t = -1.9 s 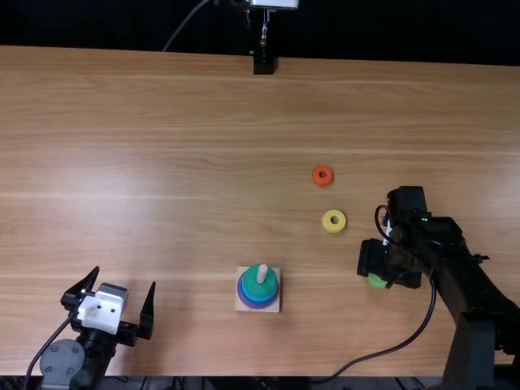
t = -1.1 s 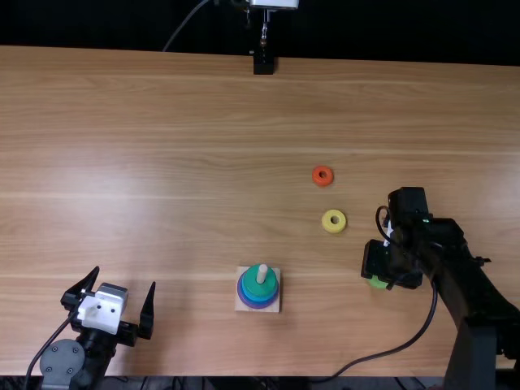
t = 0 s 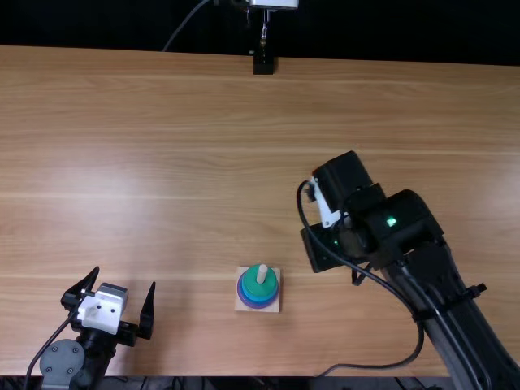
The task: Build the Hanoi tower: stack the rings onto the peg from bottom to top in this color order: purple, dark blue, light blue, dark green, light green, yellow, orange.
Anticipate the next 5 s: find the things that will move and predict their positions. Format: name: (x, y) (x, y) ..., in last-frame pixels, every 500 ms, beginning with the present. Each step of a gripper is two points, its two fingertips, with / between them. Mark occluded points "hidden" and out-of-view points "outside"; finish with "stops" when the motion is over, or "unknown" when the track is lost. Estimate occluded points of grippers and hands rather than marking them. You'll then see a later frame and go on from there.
robot's right gripper: (306, 249)/(336, 238) (267, 261)/(296, 244) (253, 270)/(280, 251) (247, 275)/(274, 256) (239, 277)/(267, 258) (216, 262)/(258, 239) (245, 215)/(296, 202) (289, 204)/(341, 202) (303, 199)/(352, 202) (309, 206)/(357, 210) (309, 214)/(355, 217)

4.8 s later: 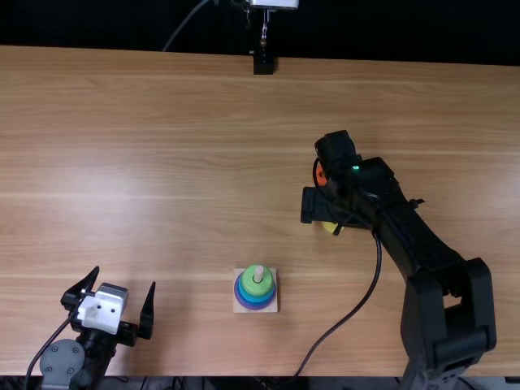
yellow ring: (334, 221) (334, 221) (334, 221) (329, 219) (321, 221) (314, 224) hidden hidden hidden hidden hidden
robot's right gripper: (309, 212)/(356, 215) (308, 217)/(354, 219) (310, 220)/(350, 222) (314, 213)/(338, 214) (321, 214)/(345, 212) (297, 222)/(322, 212) (260, 240)/(285, 224) (248, 252)/(273, 234) (245, 257)/(270, 238) (242, 274)/(266, 253) (244, 278)/(267, 258)

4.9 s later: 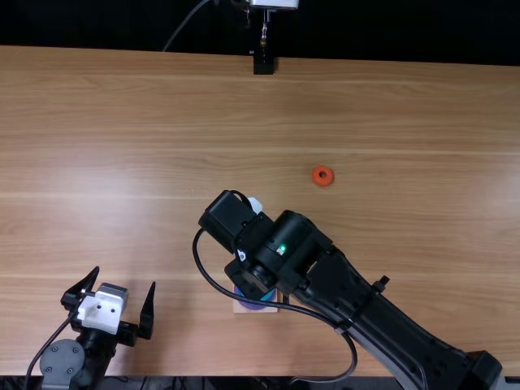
robot's right gripper: (244, 278)/(267, 258) (243, 277)/(267, 258) (243, 276)/(267, 258) (242, 276)/(266, 257) (237, 273)/(273, 247) (253, 216)/(299, 197) (289, 181)/(337, 174) (296, 171)/(342, 167) (295, 169)/(338, 170) (296, 172)/(338, 174) (300, 173)/(336, 174)

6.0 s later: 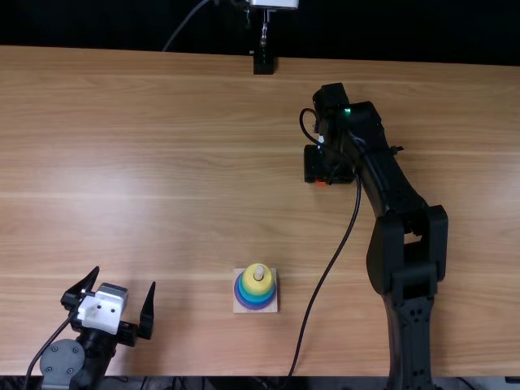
orange ring: (323, 175) hidden hidden hidden hidden hidden hidden hidden hidden (258, 274) (258, 274)
robot's right gripper: (308, 176)/(330, 176) (309, 177)/(329, 177) (304, 174)/(327, 170) (267, 213)/(290, 201) (254, 262)/(275, 246) (255, 271)/(276, 254) (247, 281)/(266, 262) (249, 284)/(269, 266) (249, 283)/(268, 265) (248, 280)/(271, 258) (233, 240)/(271, 211)

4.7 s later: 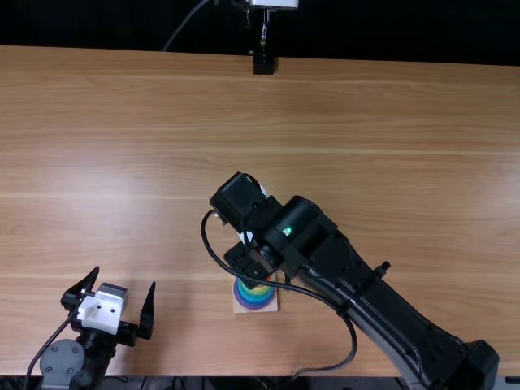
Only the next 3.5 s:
robot's right gripper: (243, 267)/(275, 240) (243, 190)/(288, 165) (322, 140)/(376, 132) (409, 182)/(469, 189) (391, 260)/(446, 263) (380, 272)/(432, 274) stops

